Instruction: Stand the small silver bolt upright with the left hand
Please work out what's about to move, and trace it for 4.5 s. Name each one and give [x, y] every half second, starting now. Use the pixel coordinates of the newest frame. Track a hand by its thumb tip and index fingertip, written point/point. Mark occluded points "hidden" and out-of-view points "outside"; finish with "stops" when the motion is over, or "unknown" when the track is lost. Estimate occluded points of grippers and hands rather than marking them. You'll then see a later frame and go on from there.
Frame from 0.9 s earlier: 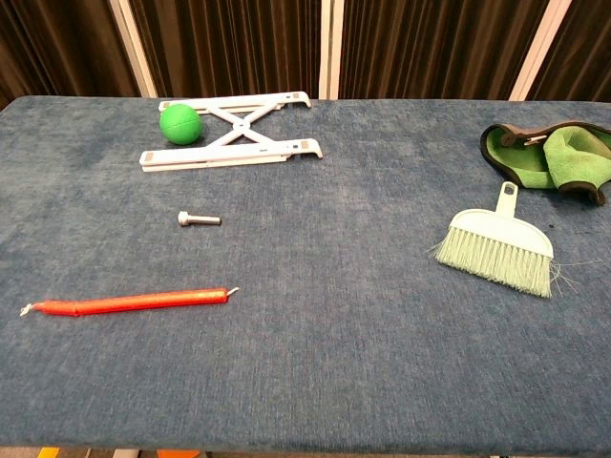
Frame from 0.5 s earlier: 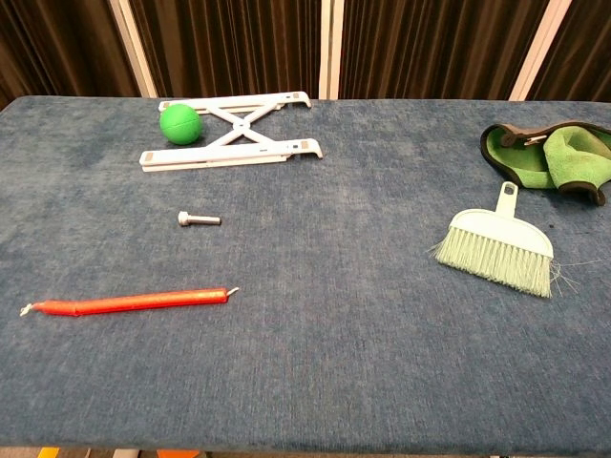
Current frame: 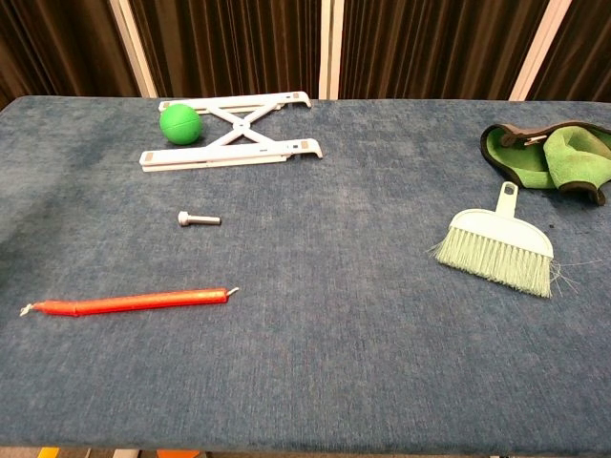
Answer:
left hand: outside [165, 167]/[182, 136] [188, 208]/[200, 184] [205, 237]/[215, 216] [206, 236]/[215, 224] [205, 220]/[214, 208] [198, 206]/[204, 196] [191, 206]/[197, 198] [172, 194]/[196, 155] outside

